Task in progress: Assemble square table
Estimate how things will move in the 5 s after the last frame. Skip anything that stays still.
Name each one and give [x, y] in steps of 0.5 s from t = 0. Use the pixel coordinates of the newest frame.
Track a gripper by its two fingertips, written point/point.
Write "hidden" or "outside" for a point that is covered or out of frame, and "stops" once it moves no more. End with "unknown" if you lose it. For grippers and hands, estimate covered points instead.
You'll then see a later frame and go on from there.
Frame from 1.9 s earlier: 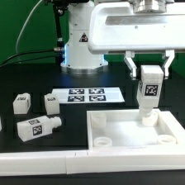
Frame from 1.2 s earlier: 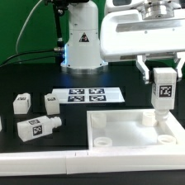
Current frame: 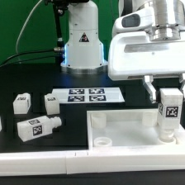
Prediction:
white table leg: [170, 112] [169, 117] [166, 121] [166, 121] [166, 121] [167, 121] [169, 121] [167, 121] [164, 122] [161, 122] [161, 122]
white square tabletop: [132, 130] [131, 129] [129, 129] [129, 129] [129, 129] [130, 130] [131, 130] [130, 130] [129, 130] stops
gripper: [161, 101]/[177, 100] [160, 106]/[177, 105] [158, 110]/[174, 110] [150, 112]/[183, 110] [149, 112]/outside [153, 111]/outside [162, 112]/[179, 113] [166, 111]/[180, 116] [160, 112]/[170, 119] [146, 111]/[182, 115] [143, 116]/[180, 110]

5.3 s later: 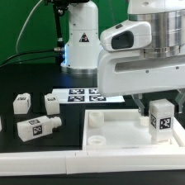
white table leg: [161, 122] [162, 123] [164, 123] [168, 124] stops
white square tabletop: [128, 129] [128, 130] [131, 130] stops
gripper: [147, 115]/[173, 112] [157, 112]/[174, 114] [161, 111]/[170, 116] [154, 113]/[180, 117] [146, 115]/outside [156, 116]/[180, 115] [160, 114]/[176, 117] [164, 113]/[172, 120] [156, 112]/outside [150, 115]/outside [160, 115]/[178, 116]

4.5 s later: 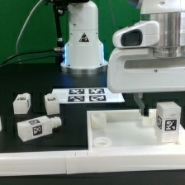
white square tabletop: [132, 130] [132, 130] [132, 130] [132, 130] [132, 130] [132, 130] [132, 130] [132, 130] [132, 130] [131, 129] [130, 126]
gripper: [150, 115]/outside [160, 115]/[178, 116] [165, 113]/[176, 118] [163, 113]/[179, 119] [150, 114]/outside [151, 115]/outside [156, 115]/[179, 114] [161, 113]/[178, 115] [164, 112]/[174, 118] [170, 112]/[171, 118] [171, 112]/[170, 119]

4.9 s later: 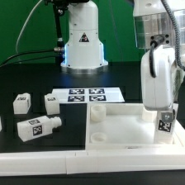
white table leg: [38, 128] [38, 128] [38, 128] [38, 128] [38, 128] [38, 128] [38, 128] [38, 128] [38, 128] [38, 127] [41, 124]
white square tabletop: [130, 126] [130, 128] [129, 130] stops
gripper: [172, 112]/[169, 119] [175, 93]/[175, 104] [174, 94]/[175, 106] [142, 90]/[152, 98] [122, 90]/[138, 95] [80, 99]/[90, 106] [55, 109]/[63, 118] [42, 109]/[51, 119] [20, 115]/[29, 124] [29, 124]/[38, 134] [33, 124]/[39, 128]

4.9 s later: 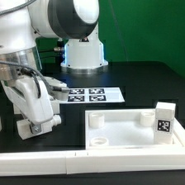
white table leg: [38, 126] [57, 114] [76, 101] [92, 93] [97, 101] [101, 101] stops
gripper: [31, 127]/[35, 131] [50, 106]/[59, 107] [73, 96]/[84, 96] [86, 95]/[97, 95] [93, 103]/[104, 103] [92, 102]/[113, 101] [85, 100]/[112, 99] [85, 99]/[111, 99] [88, 97]/[113, 98] [88, 101]/[112, 103] [88, 100]/[111, 103]

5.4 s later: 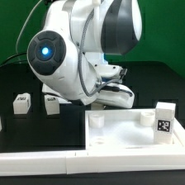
white table leg: [99, 101] [102, 92] [106, 83] [108, 76] [110, 80] [104, 86] [104, 105] [100, 117] [99, 116] [99, 114] [99, 117]
gripper: [91, 100]/[107, 103] [97, 96]/[108, 97] [100, 84]/[112, 84] [103, 72]/[117, 71] [102, 74]/[117, 73] [95, 79]/[112, 79] [96, 96]/[113, 96] [92, 108]/[109, 108] [91, 108]/[108, 109] [91, 105]/[107, 105] [91, 108]/[108, 108]

